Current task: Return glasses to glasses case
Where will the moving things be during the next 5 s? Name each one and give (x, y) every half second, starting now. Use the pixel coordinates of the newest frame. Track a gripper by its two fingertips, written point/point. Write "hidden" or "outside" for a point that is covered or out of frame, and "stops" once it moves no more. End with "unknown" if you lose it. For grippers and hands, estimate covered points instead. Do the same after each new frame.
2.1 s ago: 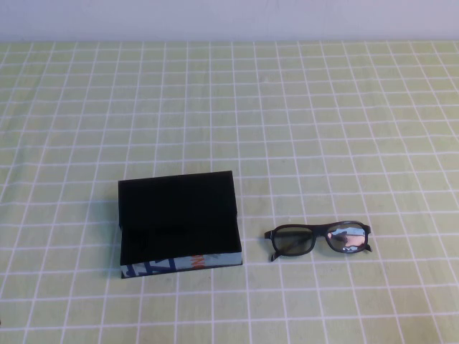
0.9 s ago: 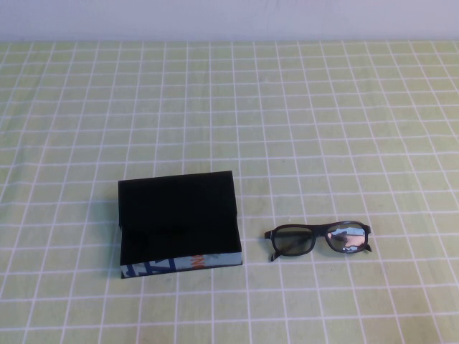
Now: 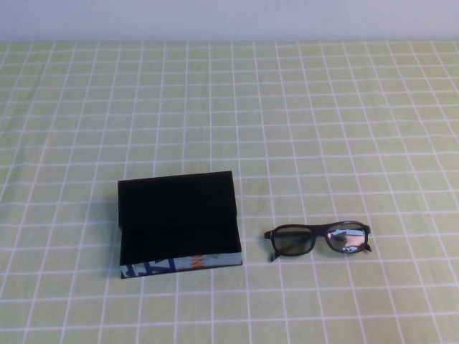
black-framed glasses: (318, 239) (318, 239) (318, 239) (318, 239) (318, 239) (318, 239) (321, 233) (306, 226) (216, 219) (180, 221) (180, 231)
robot's right gripper: outside outside outside (387, 179)/(387, 179) (325, 232)/(325, 201) (319, 246)/(316, 219) (321, 241)/(321, 234) (313, 222)/(313, 221) (202, 198)/(202, 197) (181, 226)/(181, 224) (182, 231)/(182, 230)

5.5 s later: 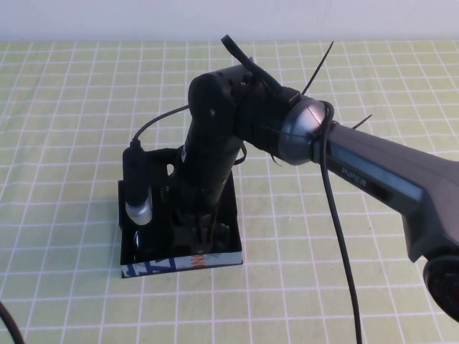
robot's left gripper: outside outside (124, 268)/(124, 268) (157, 286)/(157, 286) (160, 287)/(160, 287) (153, 284)/(153, 284) (154, 278)/(154, 278) stops
robot's right gripper: (180, 240)/(179, 228) (180, 171)/(181, 169) (224, 105)/(224, 105) (223, 144)/(224, 144) (221, 156)/(221, 156) (216, 170)/(216, 170) (206, 181)/(206, 181) (189, 174)/(189, 173) (186, 155)/(186, 155) (193, 181)/(193, 181) (201, 164)/(201, 164)

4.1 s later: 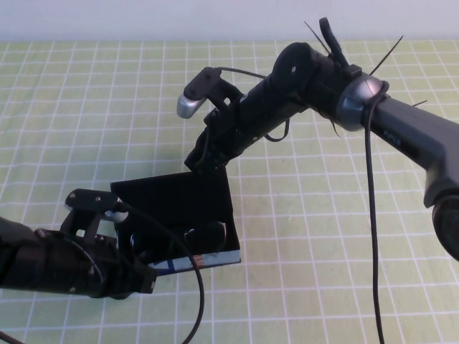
black-framed glasses: (178, 239) (178, 245) (179, 249) (179, 252) (179, 253) (179, 253) (179, 253) hidden hidden hidden hidden
black glasses case: (175, 223) (177, 228) (179, 232) (179, 234) (178, 235) (176, 243) (172, 256) stops
robot's left gripper: (154, 277)/(154, 277) (155, 278)/(155, 278) (155, 278)/(155, 278) (155, 278)/(155, 278) (155, 278)/(155, 278) (153, 280)/(153, 280) (155, 282)/(155, 282) (184, 290)/(184, 290) (56, 188)/(56, 188) outside outside
robot's right gripper: (189, 164)/(189, 164) (194, 181)/(194, 181) (204, 166)/(204, 166) (196, 192)/(196, 192) (182, 180)/(182, 180) (162, 198)/(162, 198) (171, 235)/(171, 235) (179, 223)/(179, 223) (224, 123)/(224, 123) outside outside

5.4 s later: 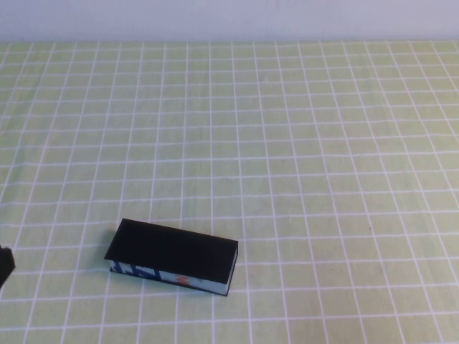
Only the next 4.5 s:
robot's left gripper: (4, 254)/(4, 254) (27, 290)/(27, 290) outside outside outside stops

